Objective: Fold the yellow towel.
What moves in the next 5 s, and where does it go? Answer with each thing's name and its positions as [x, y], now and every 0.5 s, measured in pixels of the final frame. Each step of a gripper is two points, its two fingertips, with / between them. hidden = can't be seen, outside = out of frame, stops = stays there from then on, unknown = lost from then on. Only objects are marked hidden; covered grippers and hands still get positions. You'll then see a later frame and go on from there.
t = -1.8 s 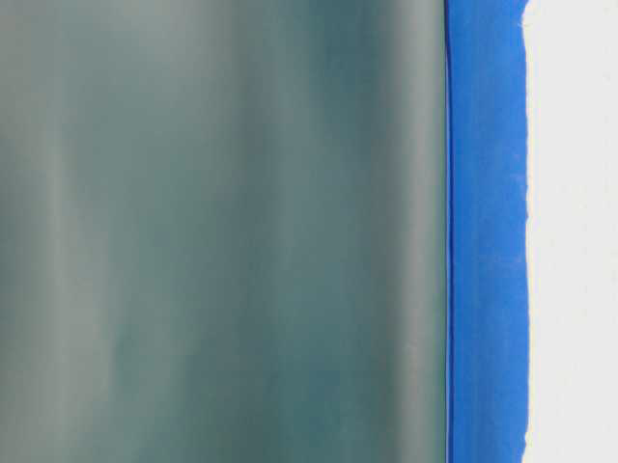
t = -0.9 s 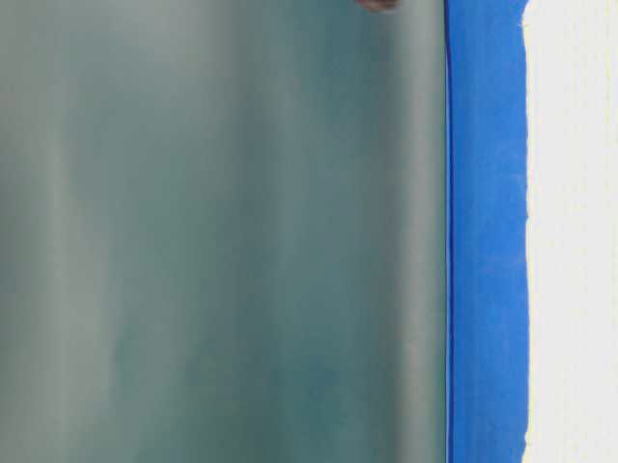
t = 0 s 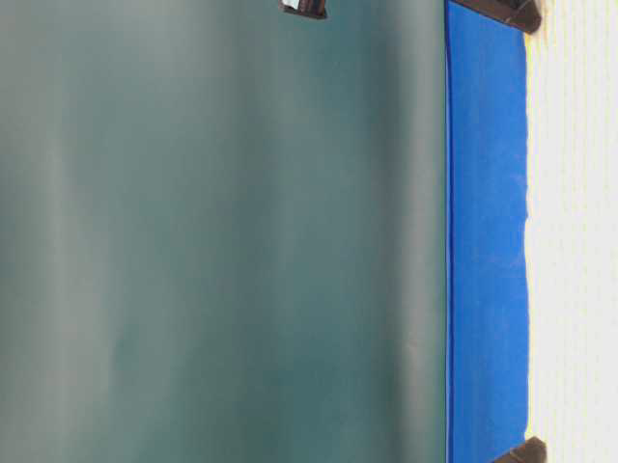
yellow checked towel: [577, 231] [570, 231] [563, 230] [568, 237] [577, 246] [588, 249] [607, 230] [608, 212] stops
left gripper: [536, 440]/[544, 445] [518, 431]/[526, 436] [499, 422]/[508, 428] outside outside outside outside outside outside outside outside
right gripper: [532, 30]/[539, 24] [506, 37]/[513, 31] [481, 45]/[488, 38] outside outside outside outside outside outside outside outside

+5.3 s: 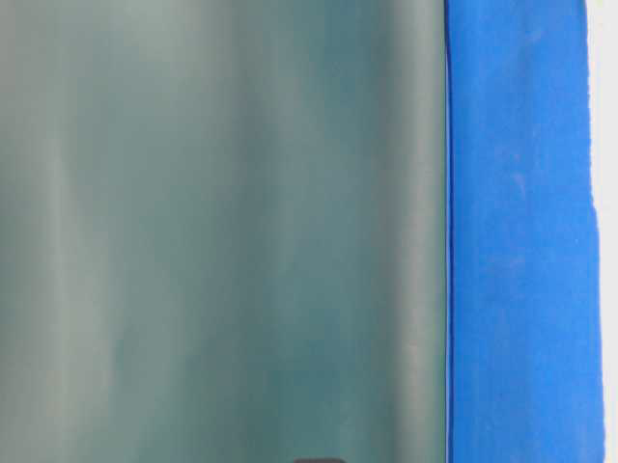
yellow checked towel: [608, 212] [605, 220] [568, 231] [489, 241] [463, 251] [476, 178] [497, 103] [512, 109] [526, 114] [542, 165] [549, 192]
left gripper: outside outside [492, 461]/[498, 461] [340, 459]/[346, 460] [308, 415]/[320, 423] [341, 231]/[354, 238] [394, 53]/[407, 59] [456, 47]/[470, 54] [517, 42]/[533, 48] [537, 119]/[552, 129] [539, 193]/[562, 210]
right gripper: outside outside outside outside [368, 44]/[376, 39] [352, 91]/[359, 85] [341, 140]/[346, 135] [358, 153]/[364, 147] [376, 165]/[381, 159] [377, 208]/[385, 202] [383, 216]/[391, 210]

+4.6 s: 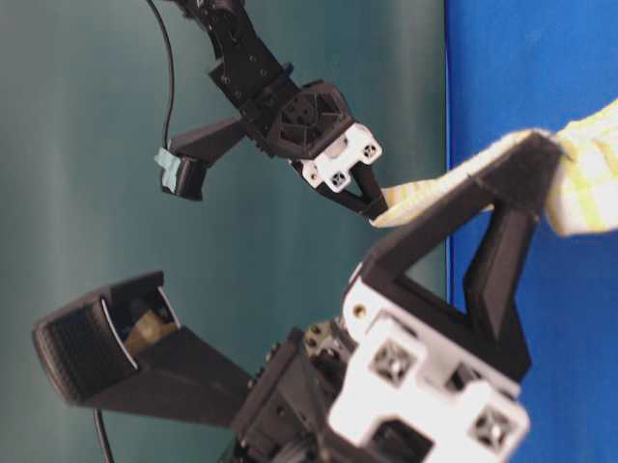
yellow checked towel: [546, 176] [549, 196] [553, 217] [556, 233] [556, 233] [556, 233] [556, 233] [556, 233] [555, 233] [545, 234] [535, 232]
left gripper: [541, 136]/[556, 146] [538, 209]/[564, 227] [535, 282]/[571, 308] [513, 343]/[552, 372] [415, 358]/[429, 369] [415, 322]/[423, 329] [443, 294]/[449, 297] [467, 291]/[473, 295] [485, 291]/[491, 295] [459, 288]/[464, 292] [440, 283]/[447, 287]
right gripper: [378, 217]/[385, 211] [385, 216]/[392, 210] [392, 214]/[399, 208] [396, 203]/[403, 198] [385, 156]/[393, 150] [397, 160]/[404, 154] [451, 183]/[459, 177] [476, 191]/[483, 185] [488, 193]/[495, 188] [471, 192]/[477, 186] [460, 181]/[467, 174]

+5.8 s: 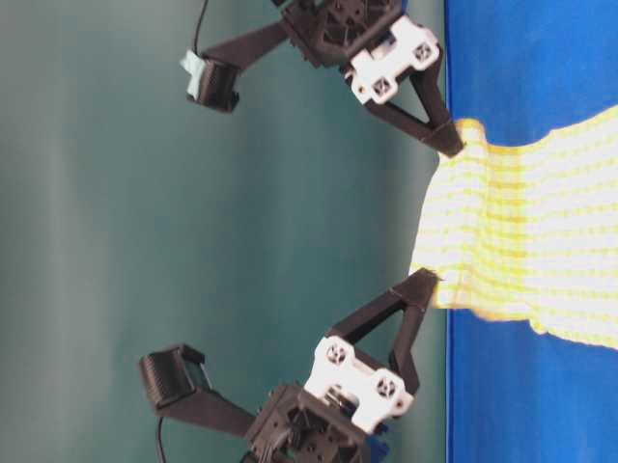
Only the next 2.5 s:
yellow checked towel: [521, 227] [548, 226] [577, 218] [586, 223] [588, 231] [588, 231]
left gripper: [429, 271]/[436, 277] [501, 307]/[512, 314] [573, 325]/[586, 335] [608, 335]/[614, 344] [616, 356]/[616, 372] [580, 359]/[615, 386]
right gripper: [453, 155]/[462, 148] [504, 144]/[515, 135] [555, 126]/[568, 115] [605, 115]/[611, 105] [609, 117]/[616, 111] [568, 123]/[611, 105]

